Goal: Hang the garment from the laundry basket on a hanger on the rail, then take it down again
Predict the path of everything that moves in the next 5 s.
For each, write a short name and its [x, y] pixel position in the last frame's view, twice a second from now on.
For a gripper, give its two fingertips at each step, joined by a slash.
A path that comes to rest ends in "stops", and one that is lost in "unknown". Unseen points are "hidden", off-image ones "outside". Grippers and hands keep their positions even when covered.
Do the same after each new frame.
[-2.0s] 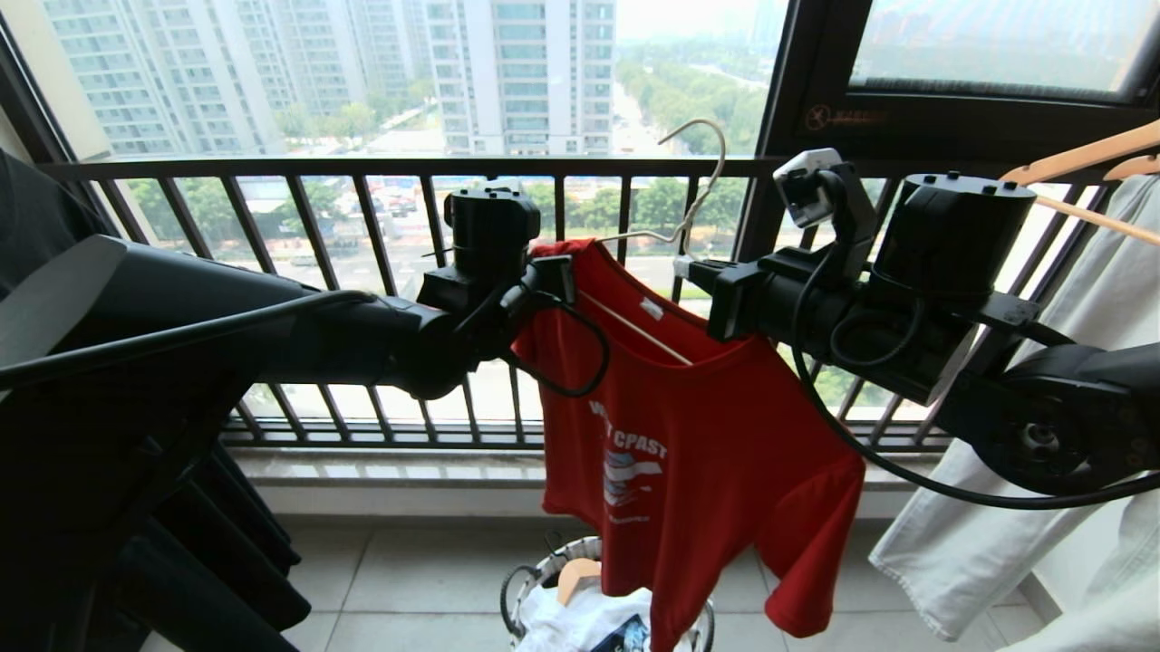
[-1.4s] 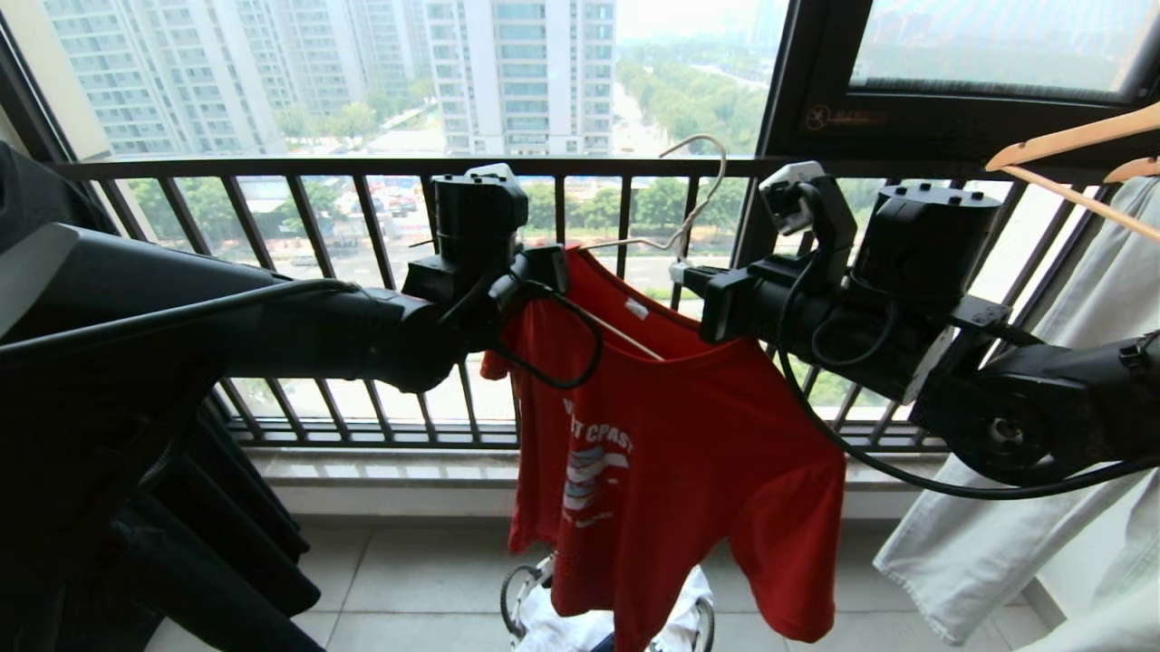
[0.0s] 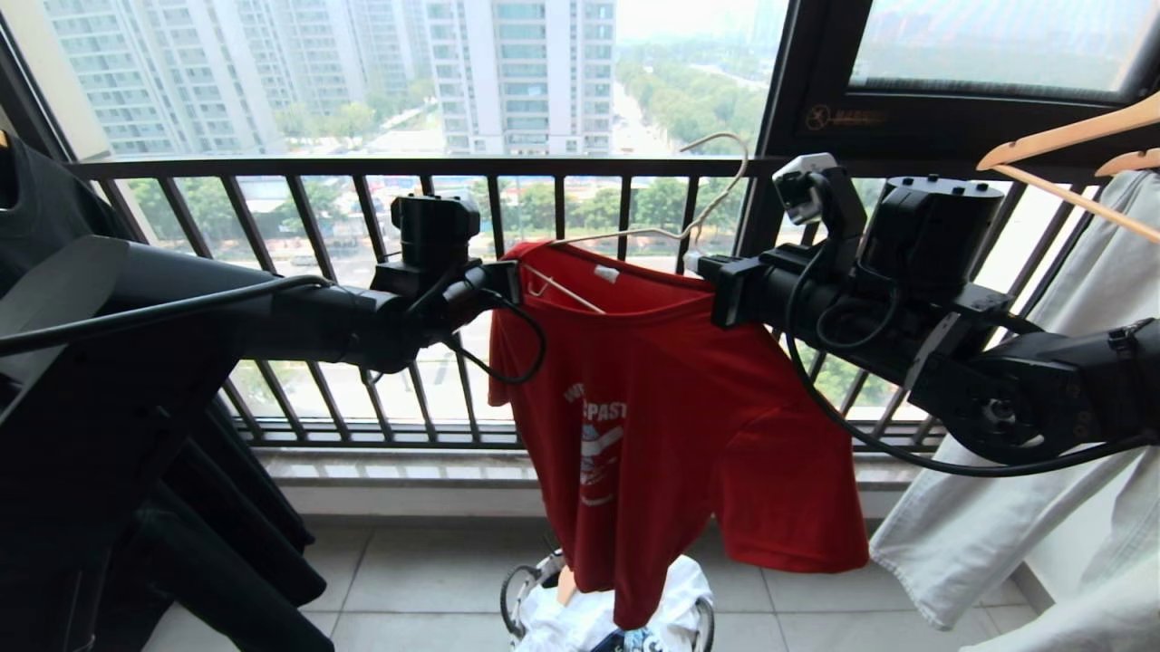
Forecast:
red T-shirt: [658, 413] [632, 387] [606, 386] [574, 408] [543, 453] [535, 479] [575, 488] [578, 512] [584, 545] [587, 566] [588, 573]
metal wire hanger: [667, 295] [664, 286] [663, 251] [666, 221] [671, 224] [681, 226] [694, 225] stops
robot's left gripper: [495, 269]/[498, 268] [449, 221]/[452, 220] [433, 214]/[436, 213] [470, 248]/[473, 247] [540, 305]/[543, 304] [551, 317]/[554, 317] [562, 325]/[565, 325] [580, 360]/[583, 360] [591, 414]/[594, 414] [591, 438]/[594, 439] [576, 441]/[603, 448]

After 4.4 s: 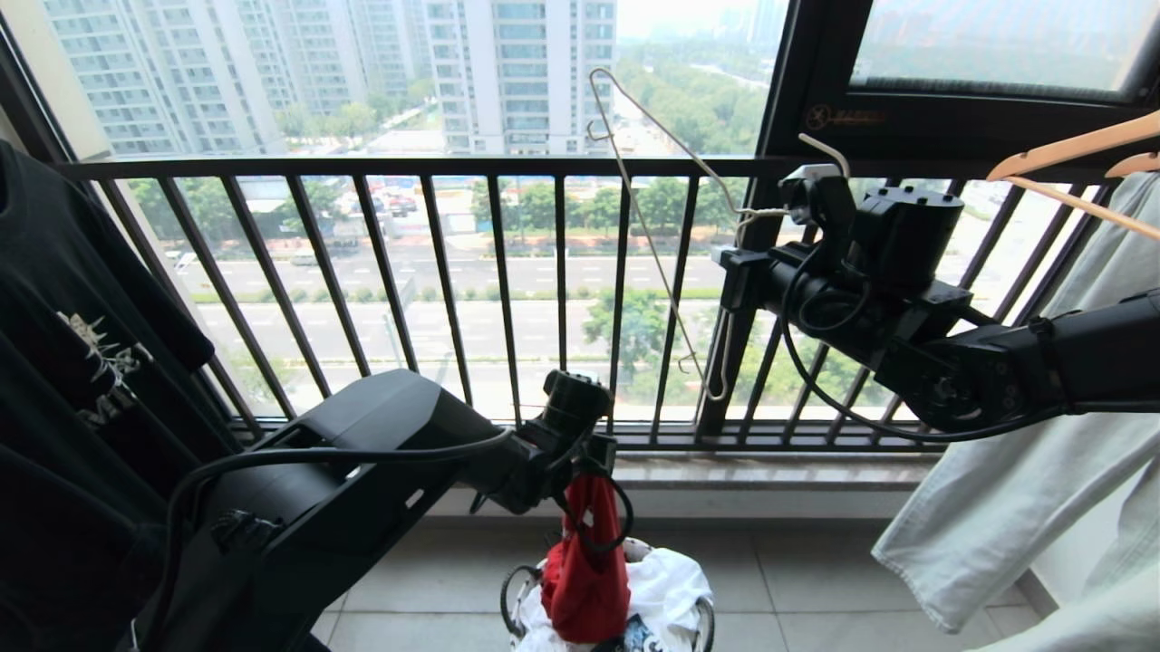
red T-shirt: [587, 565] [587, 570] [591, 589] stops
metal wire hanger: [698, 225] [698, 225] [698, 225] [696, 226] [681, 245] [703, 221] [739, 180] [796, 122] [773, 92] [747, 69] [728, 53]
robot's left gripper: [591, 435]/[594, 435] [580, 441]/[600, 447] [563, 444]/[610, 457] [561, 420]/[594, 429] [535, 371]/[538, 372] [470, 298]/[473, 298] [400, 266]/[403, 266] [372, 253]/[375, 253] [361, 247]/[365, 248] [335, 234]/[338, 234] [321, 225]/[325, 226]
robot's right gripper: [717, 250]/[720, 249] [717, 251]/[720, 250] [717, 251]/[720, 250] [716, 250]/[719, 250] [706, 268]/[710, 268] [709, 274]/[712, 272] [747, 227]/[751, 225] [837, 164]/[844, 163] [814, 98]/[821, 96] [759, 67]/[765, 65] [739, 62]/[745, 60]

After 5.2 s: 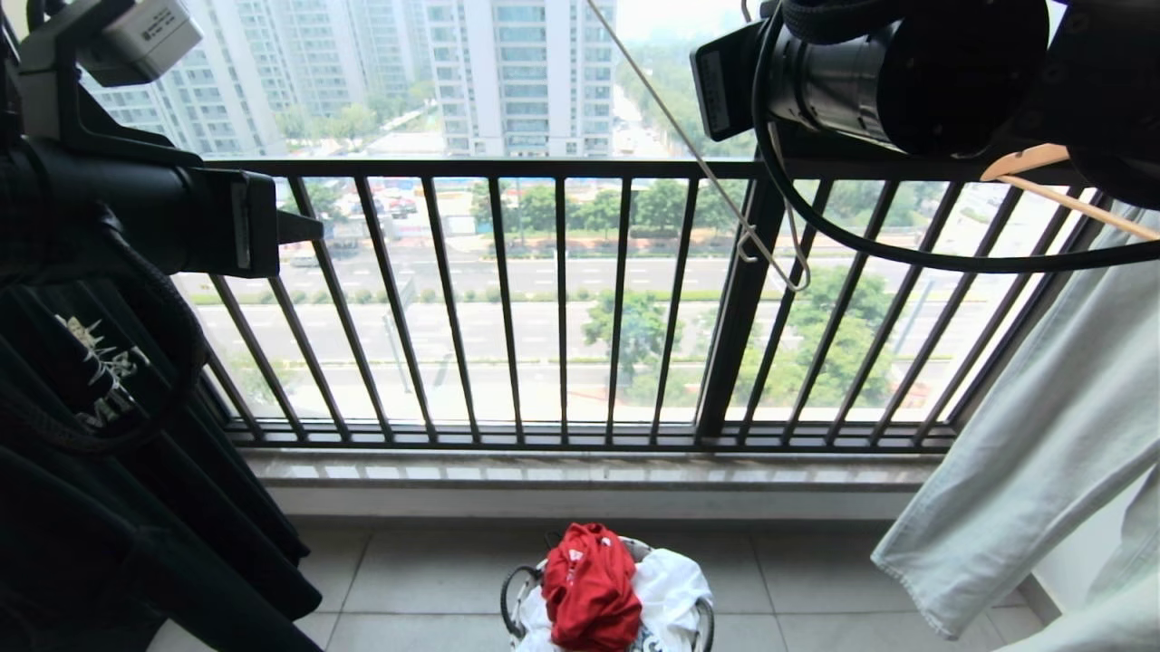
metal wire hanger: [727, 51] [725, 47] [723, 43] [720, 39] [714, 37] [704, 43] [696, 52] [700, 50] [705, 54] [699, 57] [694, 58]
robot's left gripper: [317, 222]/[320, 222] [309, 218]/[313, 218] [300, 214]/[304, 214] [297, 213]/[301, 213] [290, 208]/[294, 208] [272, 200]/[276, 200] [266, 195]/[270, 196] stops
robot's right gripper: [739, 60]/[745, 58] [748, 49]/[754, 46] [749, 52]/[755, 50] [743, 45]/[748, 42] [737, 34]/[743, 32] [734, 43]/[739, 40] [739, 53]/[745, 49] stops

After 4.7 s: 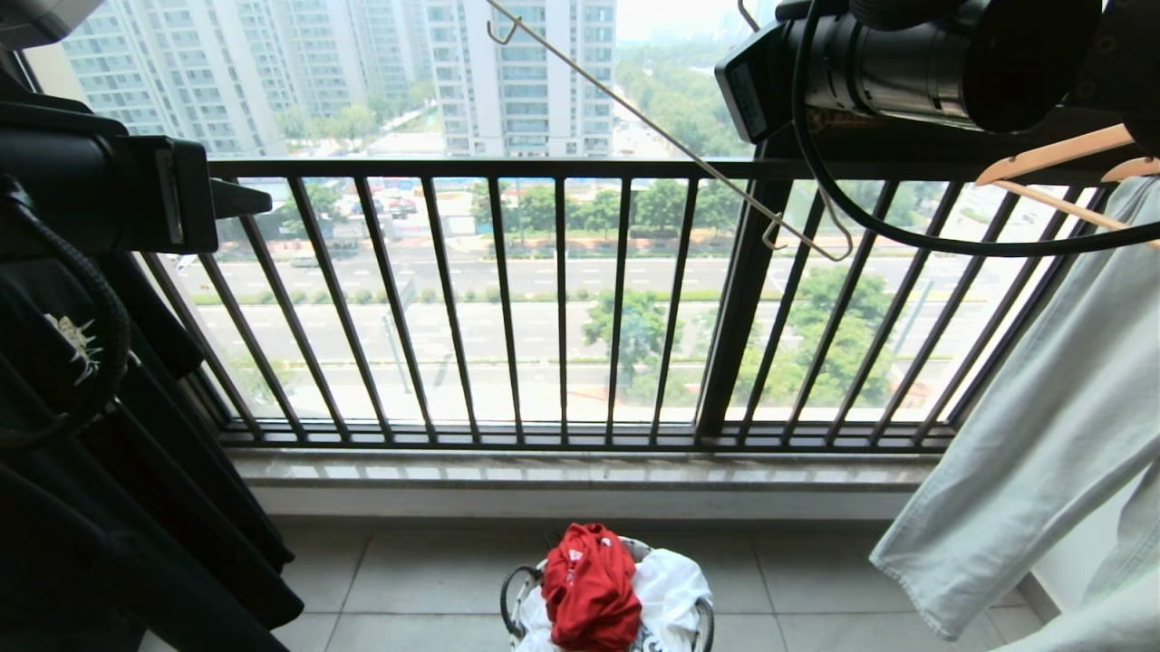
metal wire hanger: [696, 58] [693, 58] [696, 59] [701, 61] [713, 74] [716, 83] [709, 86] [725, 93] [755, 103] [785, 113] [779, 123]
robot's left gripper: [263, 194]/[267, 194] [262, 194]/[266, 194] [262, 194]/[267, 194] [259, 193]/[264, 193] [257, 191]/[261, 192] [255, 190]/[259, 190] [246, 187]/[250, 187] [234, 168]/[238, 168] [226, 166]/[230, 166] [226, 166]/[230, 166] [231, 174]/[235, 174]
robot's right gripper: [742, 56]/[747, 52] [740, 49]/[746, 46] [744, 44]/[749, 41] [743, 51]/[748, 47] [760, 62]/[765, 57] [772, 50]/[777, 45] [758, 43]/[763, 37] [754, 48]/[758, 42] [723, 81]/[783, 1] [739, 65]/outside [874, 61]/outside

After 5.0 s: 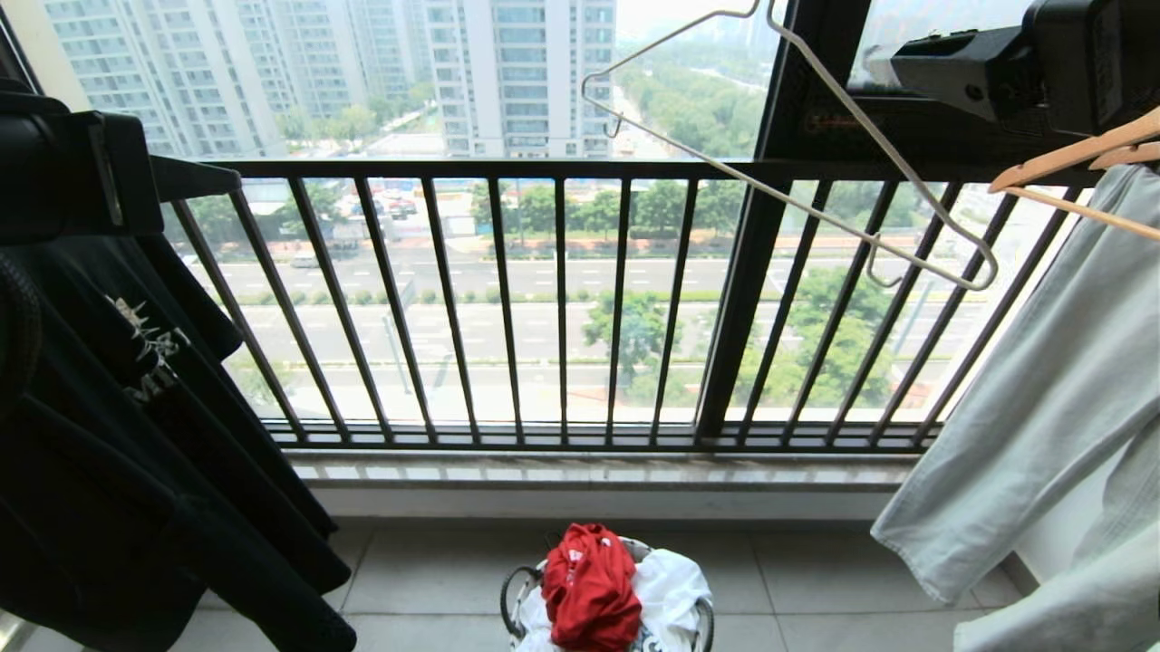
metal wire hanger: [779, 123] [788, 149] [748, 151] [705, 152] [695, 145] [702, 127] [702, 118] [675, 131] [669, 150] [690, 152] [719, 152]
robot's left gripper: [231, 174]/[235, 174] [237, 186]/[240, 186] [156, 235]/[159, 235] outside outside outside outside stops
robot's right gripper: [874, 61]/outside outside outside outside outside outside outside outside outside outside outside

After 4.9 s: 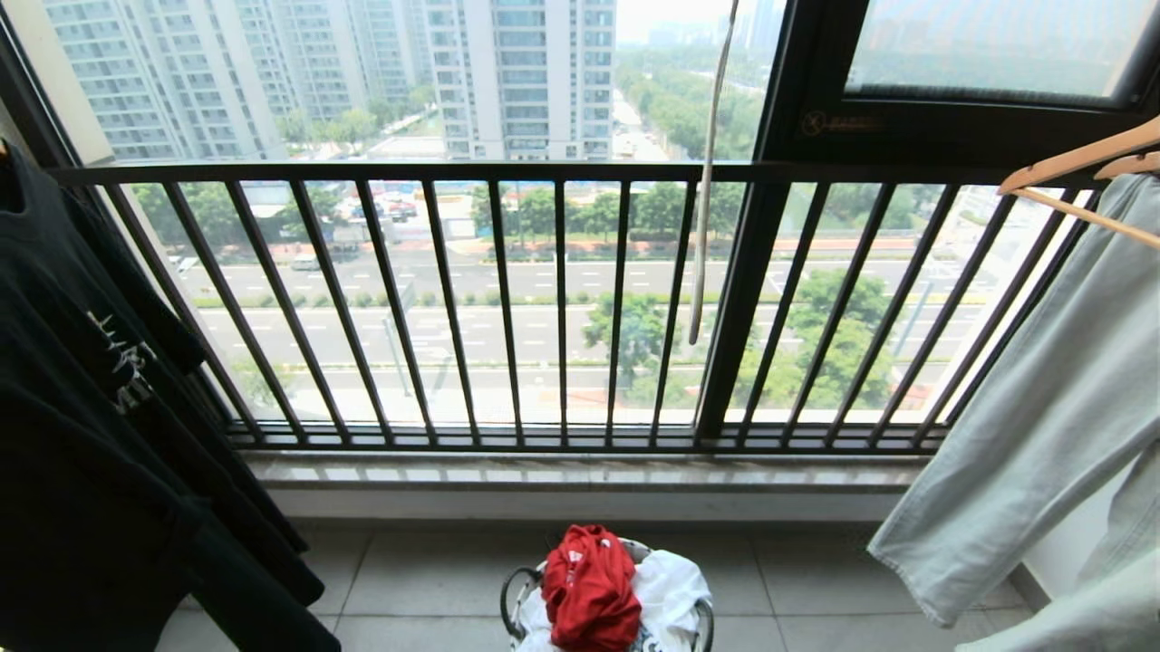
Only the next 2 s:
metal wire hanger: [714, 152] [753, 150] [762, 153] [768, 156] [772, 158]

